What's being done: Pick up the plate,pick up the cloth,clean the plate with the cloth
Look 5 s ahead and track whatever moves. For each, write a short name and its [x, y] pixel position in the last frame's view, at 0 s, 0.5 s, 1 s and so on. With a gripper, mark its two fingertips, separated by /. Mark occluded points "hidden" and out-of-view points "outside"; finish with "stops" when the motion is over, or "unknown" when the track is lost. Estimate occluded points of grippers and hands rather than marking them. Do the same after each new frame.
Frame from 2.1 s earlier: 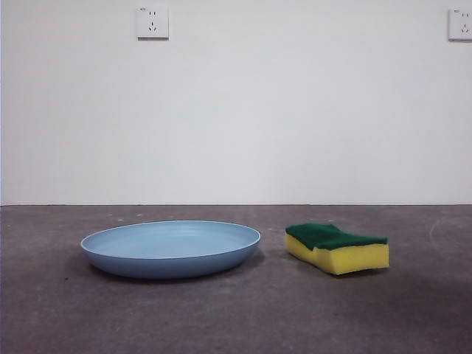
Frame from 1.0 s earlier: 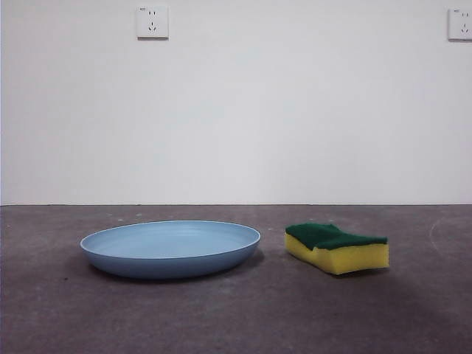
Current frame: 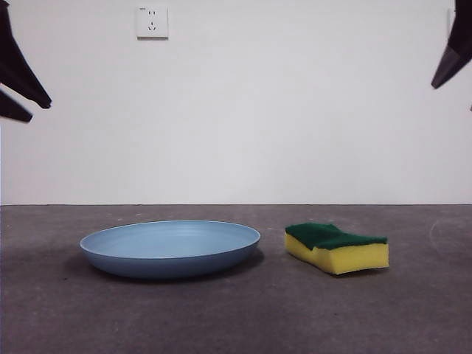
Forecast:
blue plate: [170, 249] [170, 249] [170, 249] [170, 228] [154, 138] [129, 64] [121, 80] [181, 145] [261, 180] [265, 185] [284, 163]
green and yellow sponge: [336, 249] [336, 249] [336, 249] [336, 249] [336, 249] [334, 249] [330, 250] [294, 200] [256, 156] [324, 174] [262, 144]
left gripper: [49, 105]/[30, 119] [89, 161]/[50, 180] [106, 216]/[79, 225] [105, 222]/[91, 224] [87, 130]/[75, 130] [61, 54]/[49, 53] [55, 64]/[42, 63] [112, 126]/[100, 124] [183, 162]/[171, 161] [181, 164]/[170, 162] [199, 153]/[188, 152]
right gripper: [434, 87]/[471, 110] [417, 78]/[471, 115] [415, 78]/[471, 114] [399, 78]/[456, 113] [348, 115]/[399, 139] [316, 189]/[349, 194] [325, 237]/[339, 237] [294, 194]/[303, 193] [257, 151]/[267, 150] [323, 171]/[332, 170] [260, 142]/[271, 141]

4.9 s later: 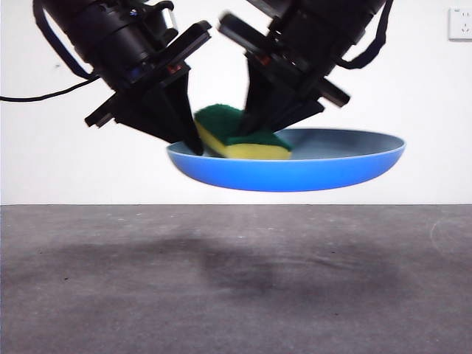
blue plate: [286, 160] [276, 173] [248, 184] [158, 218] [153, 248] stops
green and yellow sponge: [242, 138] [340, 169] [265, 124] [318, 16] [347, 3] [332, 119] [337, 237] [342, 245] stops
left gripper: [201, 153]/[189, 152] [194, 152]/[183, 151] [172, 164]/[160, 161] [102, 186]/[92, 183] [92, 237]/[81, 237] [101, 116]/[62, 117] [60, 1]/[16, 0] outside outside [6, 13]/[0, 15] outside
right gripper: [240, 136]/[251, 135] [338, 168]/[348, 167] [268, 122]/[278, 121] [316, 8]/[326, 8] [341, 0]/[350, 0] [331, 115]/[341, 114] [327, 207]/[345, 208] [312, 143]/[354, 150] outside [423, 7]/[427, 12] [426, 1]/[430, 4]

